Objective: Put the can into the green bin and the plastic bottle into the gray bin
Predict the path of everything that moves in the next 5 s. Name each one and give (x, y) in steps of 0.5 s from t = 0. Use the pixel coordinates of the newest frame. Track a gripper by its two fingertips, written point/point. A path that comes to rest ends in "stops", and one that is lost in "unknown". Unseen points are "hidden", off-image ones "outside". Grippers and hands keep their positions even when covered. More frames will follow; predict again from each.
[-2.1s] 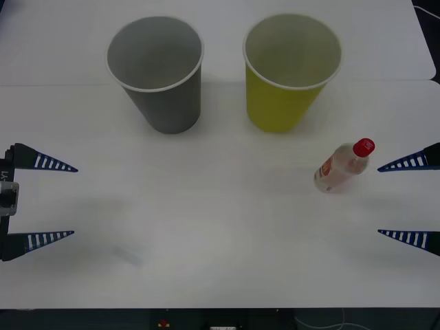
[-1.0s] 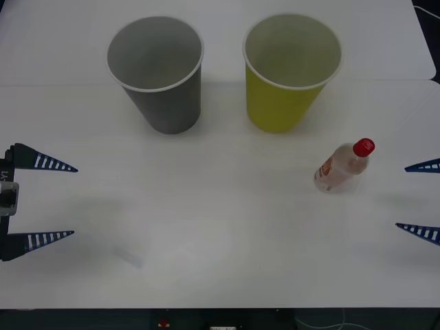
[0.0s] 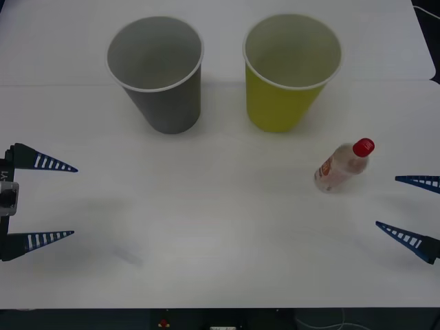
plastic bottle with red cap: (342, 167) (343, 167) (343, 167) (343, 166) (343, 168) (344, 170) (344, 170) (345, 163) (337, 150) (327, 126) (301, 91)
robot's right gripper: (376, 223)/(393, 183) (349, 209)/(366, 175) (331, 194)/(350, 162) (319, 185)/(339, 154) (317, 181)/(333, 155) (321, 173)/(325, 165) (326, 178)/(329, 169) (324, 176)/(328, 168) (315, 169)/(319, 160) (303, 145)/(309, 137) (283, 120)/(288, 110)

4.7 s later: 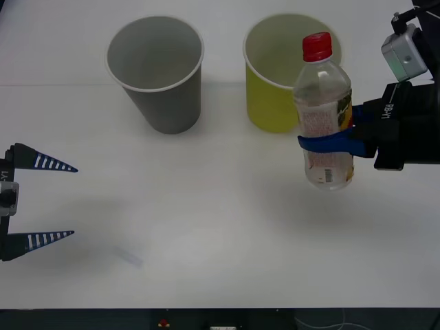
plastic bottle with red cap: (324, 115) (290, 79) (235, 46) (180, 14) (153, 14) (141, 33) (153, 74) (154, 77) stops
robot's right gripper: (302, 139)/(308, 130) (271, 106)/(276, 96) (225, 60)/(231, 51) (162, 20)/(170, 12) (125, 21)/(134, 14) (122, 24)/(132, 15) (112, 34)/outside (141, 18)/outside (210, 55)/(231, 10) (283, 118)/(297, 62) (341, 170)/(346, 108)

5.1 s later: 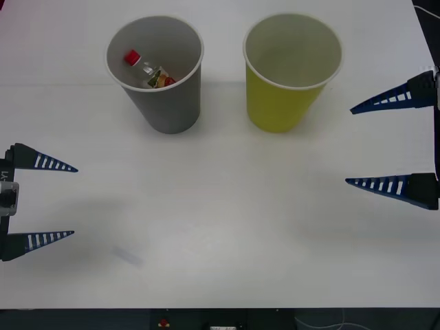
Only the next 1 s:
robot's right gripper: (352, 185)/(355, 122) (381, 219)/(379, 155) (395, 232)/(390, 170)

